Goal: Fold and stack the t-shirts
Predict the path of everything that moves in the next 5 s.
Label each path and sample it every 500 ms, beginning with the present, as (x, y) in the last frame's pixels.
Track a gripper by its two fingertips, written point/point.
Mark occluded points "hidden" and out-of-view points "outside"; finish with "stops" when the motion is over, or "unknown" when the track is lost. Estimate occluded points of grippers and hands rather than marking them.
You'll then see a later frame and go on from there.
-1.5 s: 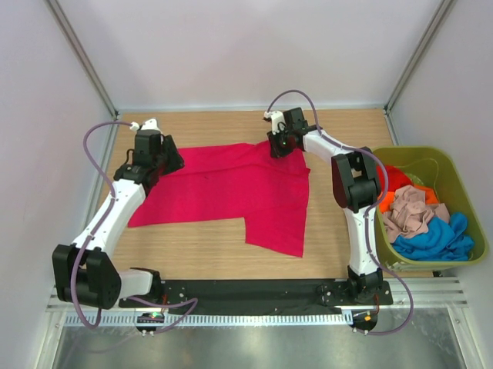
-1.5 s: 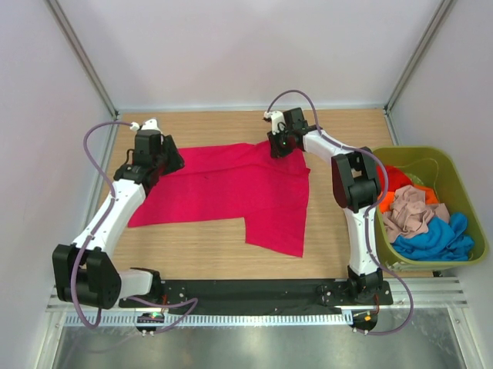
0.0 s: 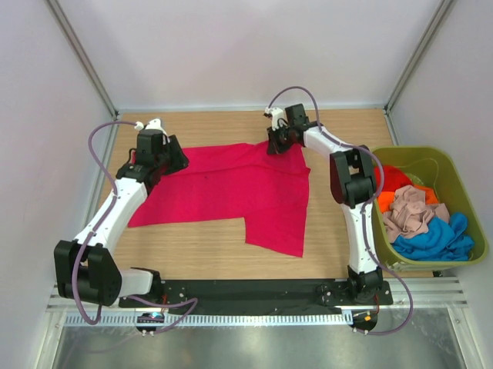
robot's left gripper: (177, 163)/(187, 159) (178, 166)/(189, 162) (188, 166)/(199, 163) (191, 167)/(201, 163) (191, 169)/(201, 165) (191, 169)/(201, 165) (191, 169)/(202, 165) (191, 169)/(202, 166) (192, 170)/(203, 166) stops
robot's right gripper: (268, 153)/(268, 153) (263, 166)/(263, 166) (268, 161)/(275, 159) (267, 154)/(274, 152) (266, 156)/(272, 154) (267, 155)/(270, 154) (267, 156)/(269, 155) (270, 156)/(270, 156) (267, 159)/(267, 159) (261, 148)/(267, 146) (263, 155)/(268, 153)

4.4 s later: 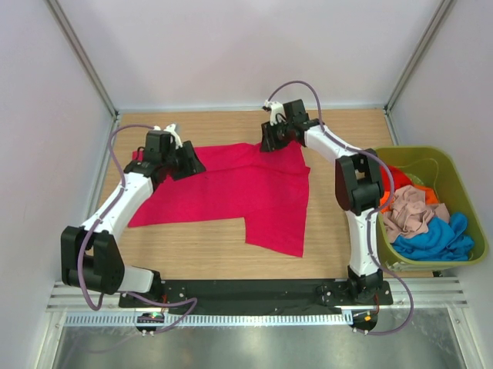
robot's left gripper: (194, 172)/(205, 169) (194, 173)/(205, 169) (195, 174)/(206, 170) (195, 175)/(207, 171) (195, 174)/(207, 171) (194, 175)/(206, 170) (206, 159)/(219, 154) (173, 160)/(183, 152) (160, 156)/(169, 148) (158, 152)/(168, 144) (198, 137)/(209, 132)
robot's right gripper: (261, 150)/(267, 148) (263, 155)/(269, 152) (261, 155)/(266, 153) (264, 155)/(264, 155) (260, 162)/(260, 162) (261, 184)/(268, 182) (289, 149)/(297, 148) (282, 142)/(290, 143) (297, 144)/(298, 144) (303, 141)/(309, 144) (313, 145)/(322, 149)

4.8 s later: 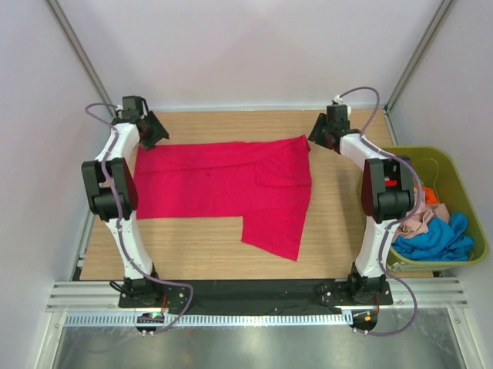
robot's left gripper: (159, 145)/(169, 137) (235, 162)/(244, 159) (249, 182)/(258, 180) (254, 179)/(261, 177) (260, 177)/(260, 177) (260, 174)/(260, 174) (255, 175)/(255, 175) (244, 181)/(249, 181) (168, 178)/(177, 170) (141, 203)/(149, 190) (133, 218)/(140, 204)
robot's right gripper: (310, 138)/(320, 142) (309, 167)/(318, 169) (308, 175)/(314, 178) (310, 178)/(312, 179) (311, 179)/(311, 179) (312, 177)/(312, 177) (310, 178)/(310, 178) (305, 189)/(311, 192) (275, 234)/(285, 230) (271, 254)/(280, 247) (277, 247)/(277, 247)

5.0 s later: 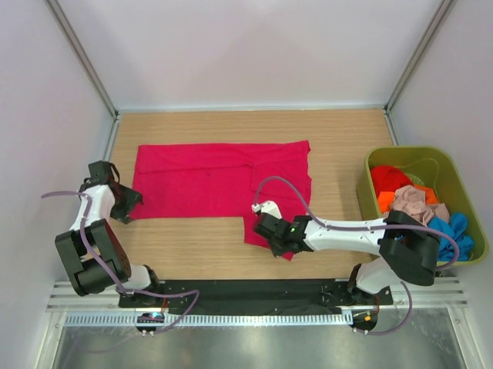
crimson t-shirt: (228, 188) (226, 185) (224, 180) (222, 175) (221, 171) stops
robot's left gripper: (133, 218)/(140, 204) (129, 226)/(134, 213) (130, 219)/(132, 212) (132, 210)/(132, 210) (127, 192)/(127, 192) (131, 179)/(131, 179) (134, 177)/(134, 177) (137, 175)/(137, 175) (138, 176)/(138, 176) (135, 178)/(139, 170) (138, 175)/(144, 166)
robot's right gripper: (277, 247)/(277, 247) (272, 227)/(272, 227) (268, 223)/(268, 223) (274, 202)/(274, 202) (283, 168)/(283, 168) (281, 161)/(281, 161) (287, 157)/(287, 157) (291, 153)/(291, 152) (289, 154)/(289, 154) stops

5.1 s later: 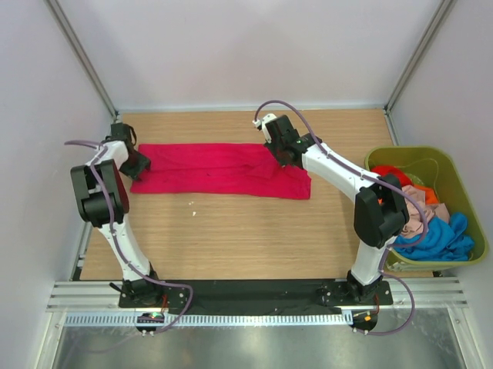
robot's left gripper: (141, 179)/(148, 170) (140, 176)/(145, 170) (137, 174)/(137, 174) (136, 175)/(136, 175) (130, 174)/(135, 169) (121, 161)/(129, 154) (169, 159)/(178, 152) (230, 166)/(239, 163) (244, 171)/(253, 168) (247, 171)/(256, 169) (255, 173)/(257, 173)
robot's right gripper: (285, 156)/(286, 156) (285, 157)/(285, 157) (286, 154)/(287, 154) (286, 149)/(287, 149) (287, 148)/(288, 148) (278, 142)/(283, 138) (285, 145)/(290, 143) (282, 155)/(292, 155) (282, 156)/(288, 156) (289, 154)/(289, 154) (290, 152)/(290, 152)

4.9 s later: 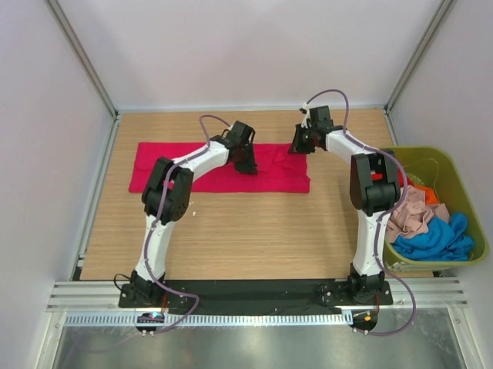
robot's left gripper: (255, 173)/(257, 173) (251, 159)/(256, 157) (247, 163)/(255, 163) (263, 165)/(270, 172) (261, 164)/(267, 170) (265, 165)/(270, 172) (266, 168)/(266, 169) (265, 166)/(265, 166) (251, 155)/(251, 155) (249, 146)/(249, 146) (243, 143)/(247, 144)
robot's right gripper: (290, 152)/(290, 152) (294, 156)/(295, 156) (286, 156)/(291, 157) (282, 161)/(287, 162) (281, 156)/(286, 157) (283, 154)/(284, 154) (283, 150)/(283, 150) (283, 151)/(283, 151) (286, 152)/(286, 152) (289, 146)/(289, 146) (290, 145)/(290, 145)

